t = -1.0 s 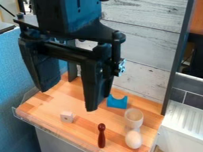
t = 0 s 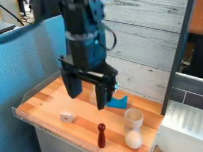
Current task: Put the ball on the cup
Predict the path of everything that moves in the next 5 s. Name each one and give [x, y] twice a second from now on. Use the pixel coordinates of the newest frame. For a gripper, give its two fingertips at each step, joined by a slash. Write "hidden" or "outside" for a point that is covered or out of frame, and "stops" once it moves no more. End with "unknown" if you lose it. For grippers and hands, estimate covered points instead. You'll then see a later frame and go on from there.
wooden ball: [134, 139] [134, 139] [134, 139] [134, 139] [134, 139] [134, 139] [134, 139] [134, 139] [134, 139] [136, 131] [140, 120]
robot gripper: [75, 96]/[102, 108] [94, 105]/[120, 115] [108, 114]/[134, 119] [116, 122]/[142, 119] [119, 127]/[144, 122] [122, 132]/[144, 125] [124, 136]/[145, 129] [125, 140]/[145, 133] [124, 144]/[142, 137] [128, 136]/[145, 129] [132, 124]/[149, 117]

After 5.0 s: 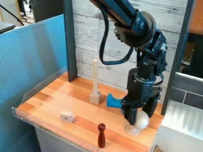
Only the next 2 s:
wooden ball: [140, 120] [139, 115] [137, 112] [135, 113] [134, 114]
robot gripper: [132, 124]/[149, 117] [132, 119]/[148, 113] [131, 116]/[145, 109] [128, 109]/[145, 105] [125, 98]/[148, 99]

